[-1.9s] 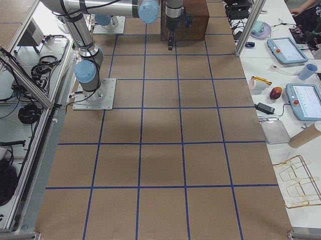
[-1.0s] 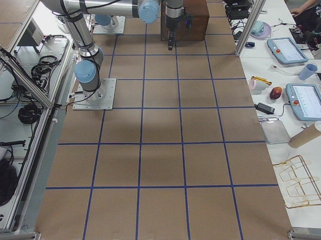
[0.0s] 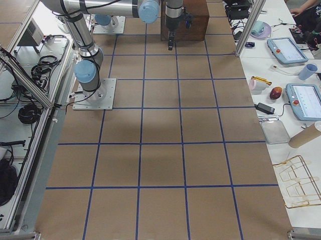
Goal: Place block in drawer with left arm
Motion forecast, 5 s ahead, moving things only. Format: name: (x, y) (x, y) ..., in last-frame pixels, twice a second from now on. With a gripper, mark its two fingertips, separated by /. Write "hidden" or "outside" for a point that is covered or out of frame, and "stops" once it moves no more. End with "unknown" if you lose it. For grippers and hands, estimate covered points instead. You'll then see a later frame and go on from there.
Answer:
robot's left gripper: outside outside outside outside outside outside outside outside (176, 0)/(177, 1) (175, 3)/(176, 3) (176, 4)/(176, 4)

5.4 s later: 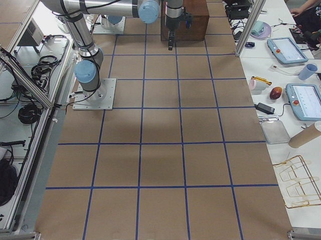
robot's left gripper: (176, 3)/(177, 4) (175, 2)/(176, 3) (175, 1)/(175, 2) (175, 0)/(175, 1) outside/(175, 1) outside outside outside outside outside outside

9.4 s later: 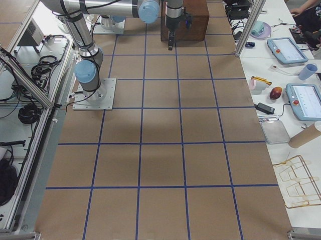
robot's left gripper: outside outside outside outside outside outside outside/(177, 1) outside/(177, 2) outside outside outside

